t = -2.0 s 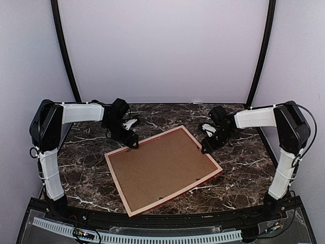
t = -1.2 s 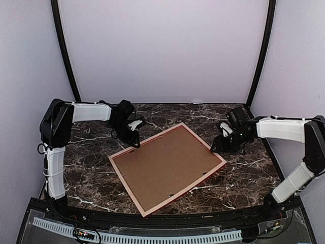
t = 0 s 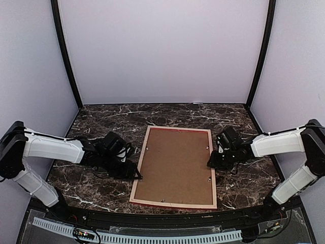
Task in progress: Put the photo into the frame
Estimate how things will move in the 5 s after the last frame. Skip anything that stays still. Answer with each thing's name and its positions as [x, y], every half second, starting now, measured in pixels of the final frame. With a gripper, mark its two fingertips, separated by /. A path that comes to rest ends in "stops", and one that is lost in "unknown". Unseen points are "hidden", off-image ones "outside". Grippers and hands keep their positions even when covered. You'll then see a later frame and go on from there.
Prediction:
red picture frame with photo: [177, 161] [177, 161] [174, 160] [173, 160] [173, 160] [173, 160] [171, 160] stops
robot's left gripper: [131, 177]/[140, 177] [129, 151]/[143, 151] [137, 148]/[150, 149] [137, 150]/[145, 151] [137, 150]/[143, 150] [137, 151]/[142, 150] [135, 151]/[147, 149] [130, 169]/[145, 171] [129, 176]/[142, 179] [129, 179]/[141, 182] [132, 181]/[141, 183]
robot's right gripper: [208, 164]/[215, 165] [210, 161]/[214, 162] [207, 160]/[210, 160] [206, 160]/[209, 160] [206, 160]/[209, 160] [206, 160]/[209, 160] stops

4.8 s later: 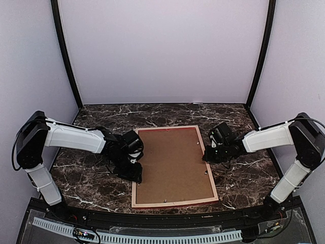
robot's left gripper: [132, 180]/[141, 182] [133, 183]/[140, 184] [133, 183]/[143, 183] [133, 183]/[139, 183] [132, 183]/[139, 183] [130, 176]/[141, 177] [133, 168]/[139, 168] [134, 166]/[138, 166] stops
robot's right gripper: [203, 159]/[206, 159] [203, 159]/[206, 159] [203, 159]/[206, 159] [203, 159]/[206, 159] [203, 159]/[206, 159] [203, 158]/[206, 159] [202, 159]/[207, 160] [203, 166]/[214, 167] [205, 172]/[214, 174] [204, 173]/[214, 174] [206, 178]/[216, 178]

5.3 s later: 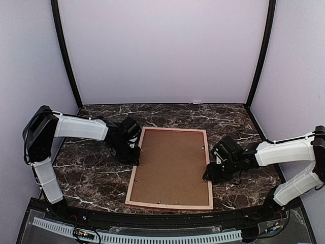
robot's right gripper: [204, 178]/[213, 179] [204, 178]/[211, 178] [204, 179]/[210, 179] [203, 178]/[211, 177] [206, 160]/[218, 161] [201, 147]/[212, 149] [201, 147]/[208, 147] [203, 147]/[208, 147] [203, 147]/[208, 147] [201, 145]/[211, 145] [199, 164]/[210, 164]

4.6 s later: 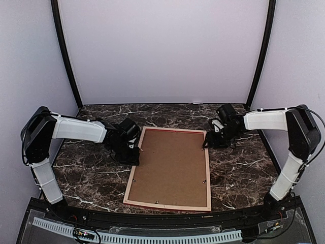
red picture frame with photo: [172, 162] [172, 162] [172, 162] [172, 162] [166, 157] [161, 155] [159, 154] [158, 154] [158, 150] [159, 147] [150, 119]
robot's left gripper: [133, 164]/[139, 164] [134, 163]/[143, 163] [133, 157]/[146, 158] [131, 153]/[145, 154] [135, 151]/[150, 156] [153, 165]/[163, 186] [165, 173]/[170, 197] [166, 175]/[167, 190] [164, 170]/[165, 177] [165, 151]/[167, 158] [152, 106]/[154, 113]
robot's right gripper: [203, 147]/[213, 147] [199, 166]/[209, 167] [202, 173]/[212, 174] [201, 188]/[210, 188] [200, 181]/[203, 181] [201, 169]/[204, 169] [200, 164]/[204, 163] [201, 164]/[204, 164] [195, 151]/[205, 151] [200, 107]/[213, 108] [210, 95]/[224, 93]

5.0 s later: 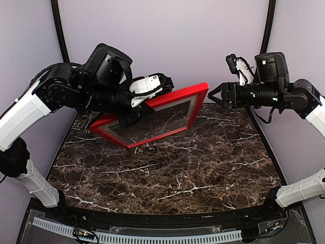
red picture frame with photo: [149, 116] [135, 86] [138, 96] [150, 115] [153, 127] [155, 134] [156, 144] [155, 156] [154, 160] stops
robot's left gripper: [151, 104]/[153, 111] [128, 63]/[133, 67] [115, 70]/[119, 68] [118, 91]/[120, 87] [121, 112]/[122, 108] [120, 124]/[120, 120] [119, 144]/[121, 133] [120, 171]/[125, 159] [113, 179]/[121, 165] [106, 155]/[119, 145] [110, 134]/[125, 129]
robot's right gripper: [209, 95]/[223, 93] [204, 97]/[219, 95] [204, 101]/[219, 100] [203, 104]/[219, 103] [204, 106]/[219, 107] [206, 118]/[221, 120] [206, 131]/[220, 132] [205, 145]/[219, 147] [199, 160]/[213, 161] [192, 178]/[207, 178] [187, 176]/[202, 177]

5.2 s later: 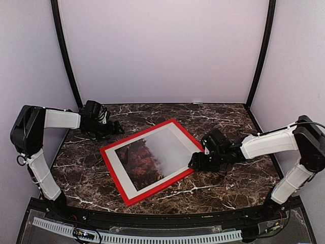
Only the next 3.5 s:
red picture frame with photo: [153, 158] [155, 157] [163, 158] [170, 159] stops
robot's left gripper: [111, 138]/[124, 132] [113, 147]/[124, 141] [124, 169]/[135, 163] [120, 156]/[134, 153] [88, 125]/[107, 126] [69, 116]/[90, 119] [65, 118]/[86, 121] [67, 119]/[87, 122]
robot's right gripper: [189, 165]/[204, 167] [192, 151]/[205, 155] [193, 140]/[206, 143] [200, 125]/[215, 126] [218, 119]/[237, 120] [231, 121]/[251, 121] [236, 122]/[255, 122] [237, 121]/[256, 121]

